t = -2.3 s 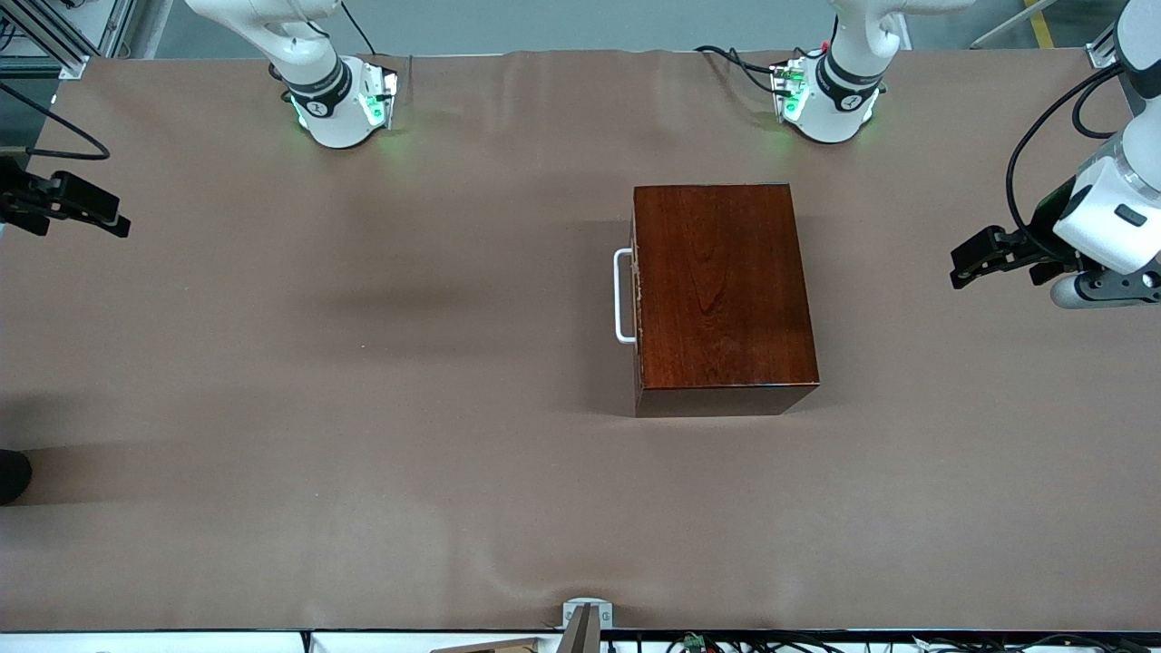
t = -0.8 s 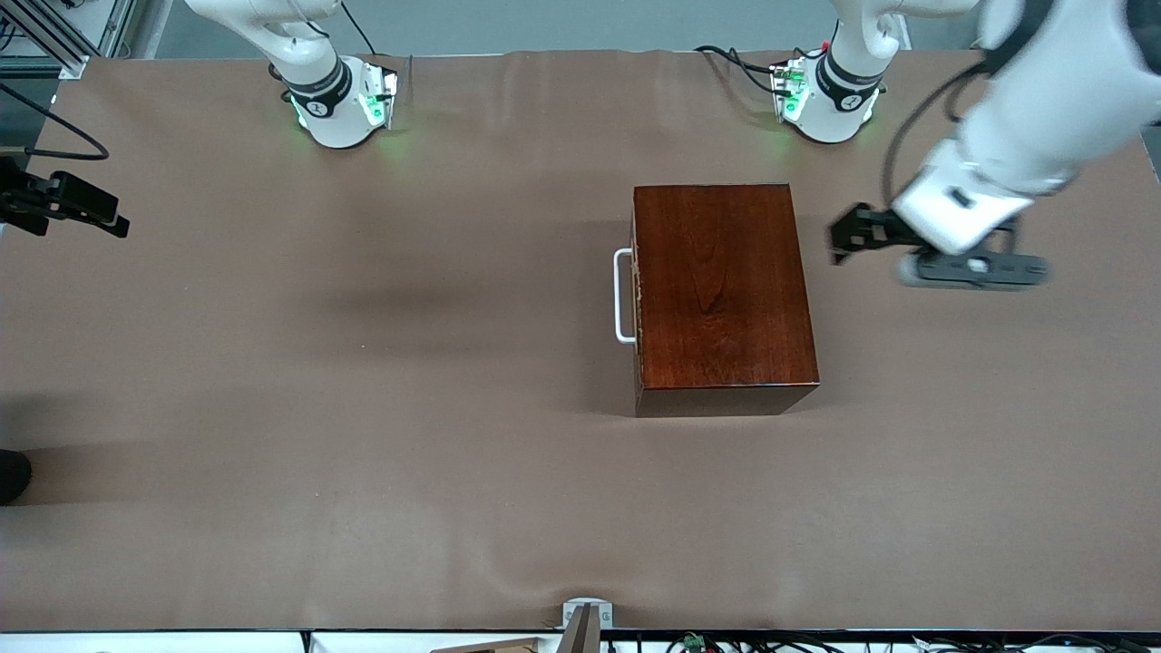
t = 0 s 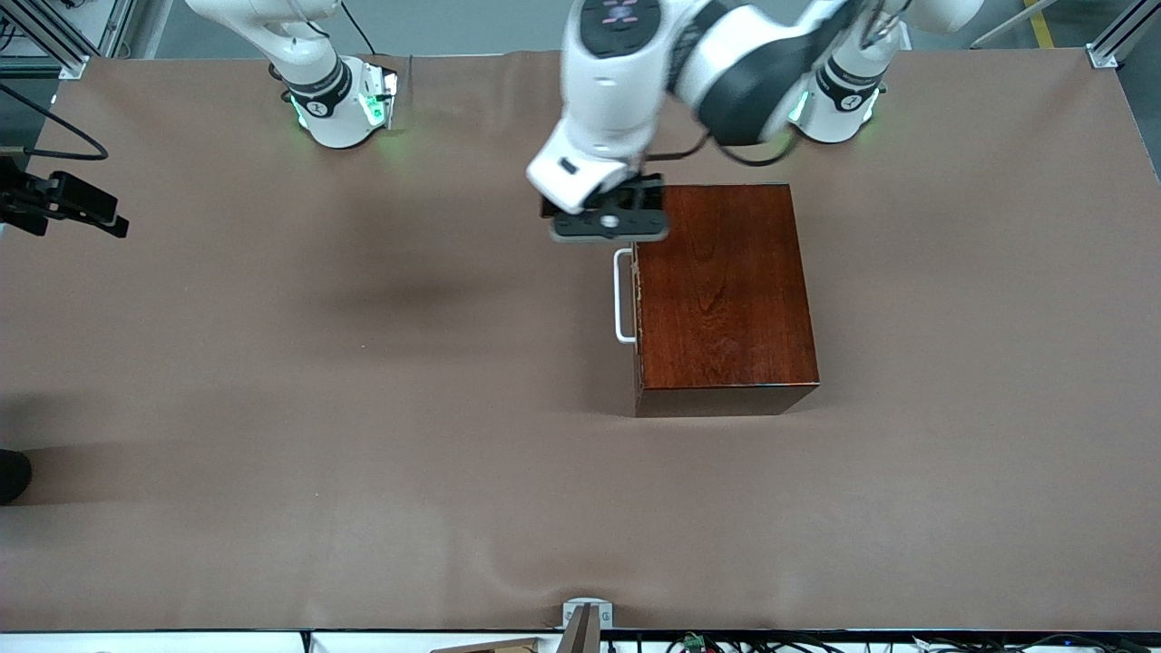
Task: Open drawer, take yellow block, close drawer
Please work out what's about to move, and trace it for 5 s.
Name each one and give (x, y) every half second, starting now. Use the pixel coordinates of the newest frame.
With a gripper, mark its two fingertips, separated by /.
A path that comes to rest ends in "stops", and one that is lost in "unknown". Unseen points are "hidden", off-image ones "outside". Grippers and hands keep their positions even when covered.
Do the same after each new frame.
wooden drawer with white handle: (709, 299) (709, 299) (709, 299) (709, 299) (709, 299) (701, 299) (685, 299) (668, 299) (650, 299) (629, 299) (628, 299)
yellow block: hidden hidden hidden hidden hidden hidden hidden hidden (614, 303) (593, 305) (590, 305)
robot's left gripper: (567, 226)/(631, 224) (554, 252)/(610, 250) (565, 277)/(617, 275) (572, 291)/(622, 289) (574, 295)/(622, 291) (562, 301)/(611, 296) (539, 303)/(589, 299) (519, 298)/(569, 297) (508, 296)/(559, 296) (485, 289)/(537, 291) (478, 289)/(532, 291)
robot's right gripper: (50, 229)/(125, 231) (67, 244)/(140, 245) (82, 273)/(152, 274) (108, 307)/(175, 308) (182, 355)/(245, 351) (174, 357)/(237, 354) (188, 353)/(245, 352) (196, 347)/(250, 355) (204, 338)/(253, 359) (216, 331)/(259, 364) (236, 326)/(270, 368)

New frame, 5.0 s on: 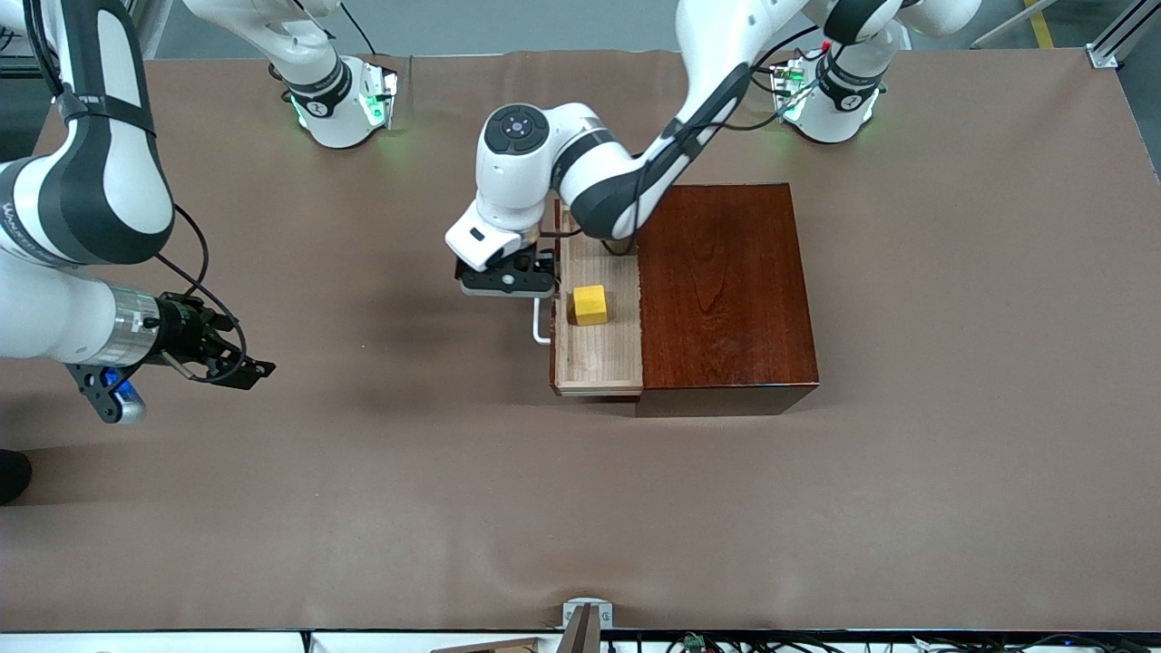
yellow block: (590, 305) (590, 305) (590, 305) (590, 305) (590, 305) (590, 305) (590, 305) (588, 305) (583, 310) (567, 316) (523, 321)
robot's left gripper: (475, 287)/(529, 289) (626, 289)/(693, 272) (847, 294)/(923, 281) (907, 300)/(979, 286) (906, 283)/(976, 269) (906, 290)/(974, 276) stops
robot's right gripper: (235, 326)/(270, 368) (286, 314)/(316, 362) (371, 287)/(396, 341) (474, 276)/(490, 331) (530, 295)/(545, 346) (575, 274)/(586, 324) (584, 276)/(593, 325) (588, 278)/(597, 325) (594, 292)/(600, 320) (585, 300)/(591, 329) (544, 307)/(552, 339)

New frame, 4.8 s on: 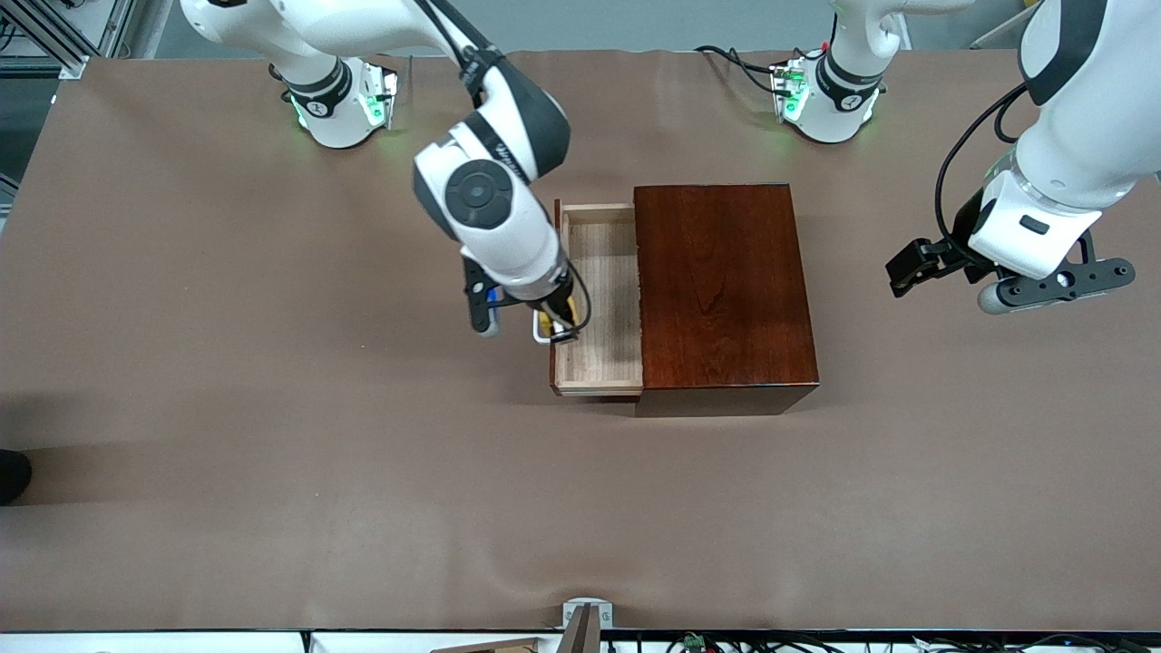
yellow block: (553, 319) (492, 324) (431, 328) (390, 334) (369, 340) (346, 348) (305, 369) (268, 393) (258, 409) stops
robot's left gripper: (898, 291)/(967, 278) (897, 291)/(966, 278) (897, 291)/(966, 278) (896, 290)/(965, 278) (895, 290)/(964, 277) (896, 293)/(966, 281) (895, 292)/(964, 280) (804, 271)/(874, 271) (703, 230)/(775, 240) (601, 188)/(667, 210) (532, 204)/(567, 253)
robot's right gripper: (568, 301)/(574, 331) (530, 303)/(542, 334) (427, 316)/(446, 344) (394, 315)/(418, 339) (364, 322)/(392, 339) (336, 333)/(369, 341) (293, 356)/(327, 358) (258, 384)/(289, 386) (246, 399)/(275, 401) stops

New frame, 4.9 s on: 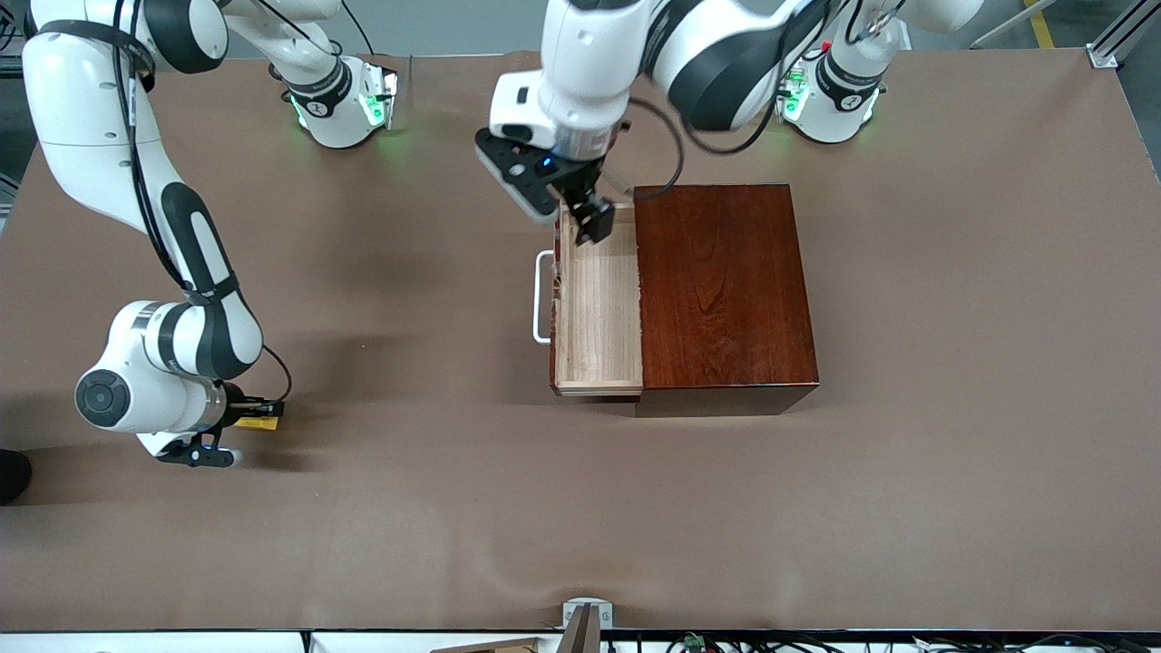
wooden drawer with white handle: (628, 299) (628, 299) (628, 299) (633, 299) (637, 299) (666, 299) (698, 299) (709, 299) stops
robot's left gripper: (537, 195)/(578, 241) (519, 237)/(544, 287) (511, 255)/(523, 304) (520, 259)/(525, 308) (547, 264)/(549, 312) (583, 265)/(586, 314) (618, 263)/(624, 312) (626, 262)/(633, 311) (585, 280)/(607, 325) (685, 302)/(757, 309) (848, 290)/(927, 284)
robot's right gripper: (250, 406)/(277, 408) (244, 405)/(284, 409) (230, 413)/(277, 418) (165, 398)/(220, 402) (100, 329)/(164, 331) (96, 272)/(163, 271) (78, 259)/(147, 259) (42, 255)/(115, 256) (36, 255)/(110, 256) stops

